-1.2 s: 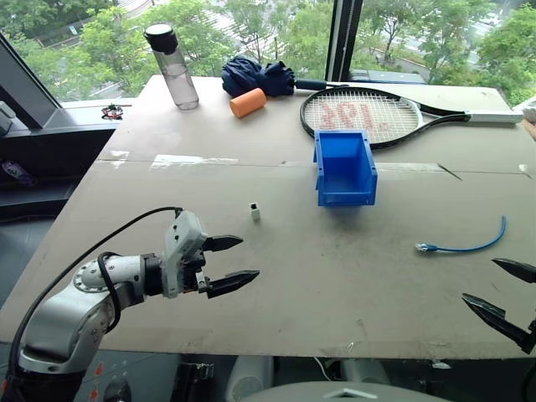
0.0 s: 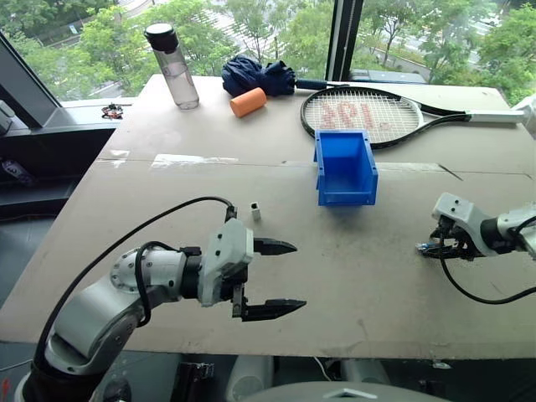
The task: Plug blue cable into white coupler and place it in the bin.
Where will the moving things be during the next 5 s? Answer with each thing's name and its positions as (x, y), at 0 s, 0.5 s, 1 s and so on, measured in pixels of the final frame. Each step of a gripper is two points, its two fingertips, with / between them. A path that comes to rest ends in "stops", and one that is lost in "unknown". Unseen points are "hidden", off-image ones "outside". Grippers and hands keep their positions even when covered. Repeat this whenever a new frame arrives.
blue network cable: (467, 243) (431, 249) (365, 240) (358, 237) (367, 222) (376, 207) (383, 198) (382, 200) (381, 202) (376, 201) (337, 189)
white coupler: (255, 212) (255, 212) (255, 212) (255, 212) hidden hidden hidden (255, 212) (255, 214) (263, 222) (302, 249)
left gripper: (297, 249)/(307, 302) (296, 243)/(308, 297) (285, 224)/(300, 262) (311, 226)/(321, 255) (316, 229)/(322, 243) (321, 226)/(324, 230) (302, 199)/(309, 206) (259, 182)/(275, 196) (253, 205)/(264, 221) (274, 221)/(275, 231) (311, 249)/(312, 261)
right gripper: (429, 237)/(421, 253) (386, 240)/(383, 249) (333, 241)/(329, 260) (377, 261)/(364, 290) (351, 246)/(337, 266) (330, 225)/(321, 235) (325, 207)/(322, 211) (325, 208)/(323, 212) (323, 213)/(321, 217) (320, 221)/(318, 226) (304, 231)/(301, 240)

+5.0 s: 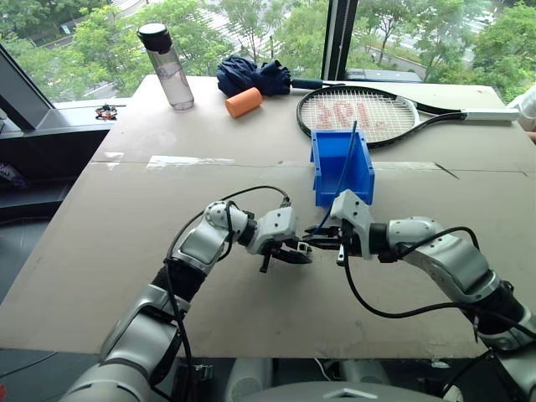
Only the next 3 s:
blue network cable: (337, 189) (336, 186) (331, 188) (326, 190) (322, 191) (364, 170) (388, 147)
white coupler: (302, 249) (302, 249) (302, 251) (302, 252) (301, 253) (319, 212) (337, 166)
left gripper: (311, 249)/(312, 261) (311, 249)/(312, 261) (311, 249)/(313, 262) (308, 246)/(312, 267) (305, 241)/(311, 272) (281, 220)/(293, 250) (266, 202)/(287, 228)
right gripper: (304, 231)/(301, 240) (301, 230)/(299, 238) (299, 236)/(296, 243) (298, 238)/(296, 246) (297, 240)/(296, 247) (336, 194)/(324, 205) (372, 148)/(350, 163)

